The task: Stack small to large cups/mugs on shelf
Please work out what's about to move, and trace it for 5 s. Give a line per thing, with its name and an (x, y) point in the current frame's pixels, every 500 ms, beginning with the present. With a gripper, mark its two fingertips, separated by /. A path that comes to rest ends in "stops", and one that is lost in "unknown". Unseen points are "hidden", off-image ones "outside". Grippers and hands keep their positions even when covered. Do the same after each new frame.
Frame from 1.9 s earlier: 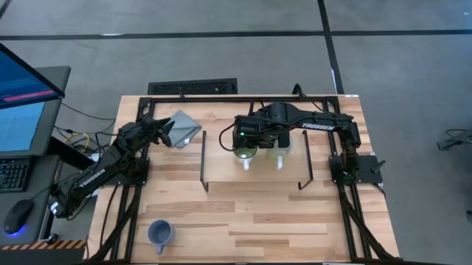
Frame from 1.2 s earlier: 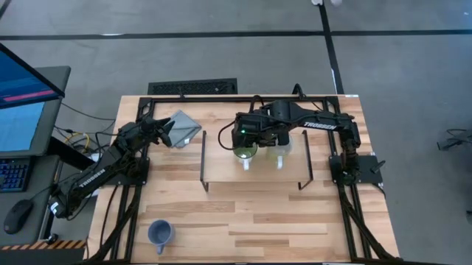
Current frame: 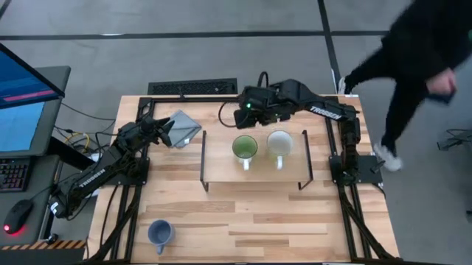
robot's left gripper: (171, 118)/(174, 120) (169, 116)/(173, 119) (170, 117)/(173, 119) (169, 117)/(173, 120) (170, 118)/(174, 121) (171, 118)/(174, 121) (171, 118)/(174, 121) (177, 124)/(179, 127) (177, 127)/(178, 132) (171, 134)/(169, 140) (163, 140)/(161, 146)
robot's right gripper: (248, 122)/(259, 120) (253, 82)/(263, 75) (260, 68)/(268, 60) (250, 53)/(258, 45) (251, 53)/(258, 45) (274, 65)/(281, 57) (296, 90)/(302, 80) (300, 101)/(306, 92) (312, 98)/(320, 89) stops

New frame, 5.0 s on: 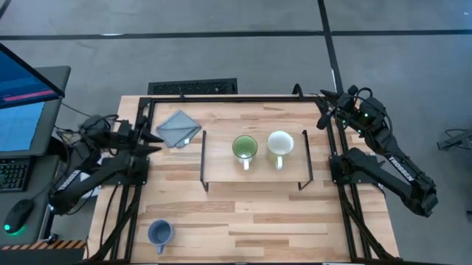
robot's left gripper: (163, 140)/(161, 146) (158, 146)/(157, 151) (160, 149)/(159, 152) (170, 144)/(169, 146) (186, 164)/(185, 166) (186, 179)/(186, 181) (187, 182)/(187, 184) (187, 178)/(186, 187) (175, 191)/(175, 199) (166, 197)/(167, 207) (163, 212)/(164, 222)

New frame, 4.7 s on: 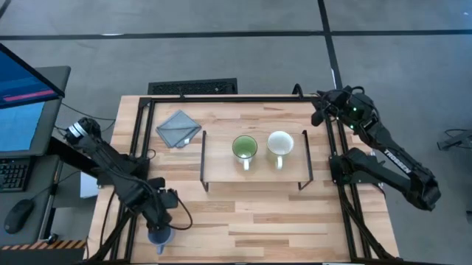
blue mug: (161, 234) (161, 234) (161, 234) (161, 234) (161, 234) (161, 234) (161, 233) (162, 231) (163, 229) (164, 227) (172, 212)
robot's left gripper: (167, 205)/(168, 215) (162, 214)/(163, 225) (160, 216)/(161, 226) (160, 216)/(162, 226) (160, 215)/(162, 225) (165, 212)/(166, 222) (167, 211)/(168, 221) (168, 210)/(169, 220) (168, 214)/(168, 217) (169, 213)/(169, 213) (173, 202)/(173, 202)

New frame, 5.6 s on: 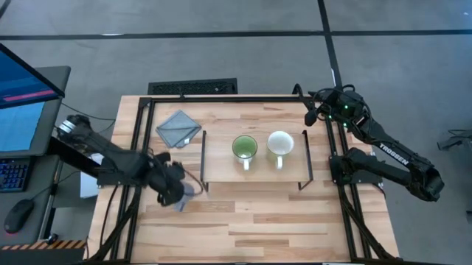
blue mug: (181, 194) (184, 186) (190, 168) (199, 147) (209, 145) (214, 148) (215, 151) stops
robot's left gripper: (179, 181)/(179, 181) (176, 175)/(176, 175) (187, 153)/(187, 153) (193, 131)/(193, 131) (208, 132)/(208, 132) (212, 134)/(212, 134) (213, 140)/(213, 140) stops

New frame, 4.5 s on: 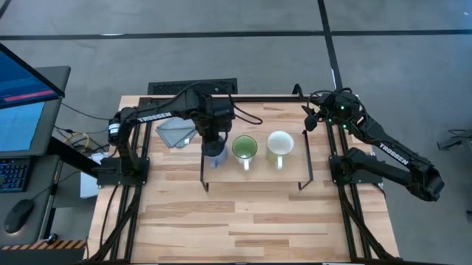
robot's left gripper: (215, 139)/(215, 139) (215, 141)/(215, 142) (215, 141)/(215, 143) (215, 142)/(215, 144) (215, 143)/(215, 144) (215, 142)/(216, 146) (212, 140)/(213, 150) (215, 136)/(216, 148) (218, 118)/(220, 131) (194, 86)/(200, 100) (180, 73)/(189, 87)
robot's right gripper: (301, 106)/(308, 99) (301, 106)/(308, 99) (301, 108)/(308, 101) (301, 107)/(308, 101) (301, 107)/(308, 101) (301, 107)/(308, 101) (301, 107)/(308, 101) (301, 107)/(308, 101) (301, 108)/(308, 102) (303, 105)/(310, 98) (312, 95)/(321, 88)

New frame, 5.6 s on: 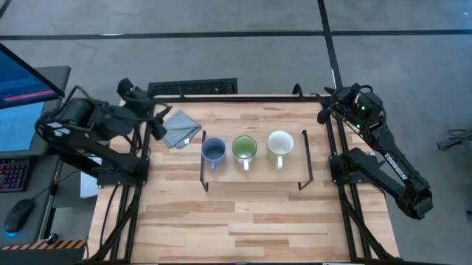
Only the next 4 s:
robot's left gripper: (161, 91)/(171, 104) (164, 99)/(173, 110) (165, 95)/(174, 104) (154, 104)/(163, 112) (162, 110)/(170, 118) (162, 110)/(170, 117) (164, 111)/(172, 119) (167, 113)/(175, 121) (169, 115)/(176, 122)
robot's right gripper: (316, 94)/(324, 87) (312, 96)/(320, 89) (315, 91)/(324, 84) (317, 98)/(326, 92) (316, 105)/(323, 100) (314, 110)/(321, 103) stops

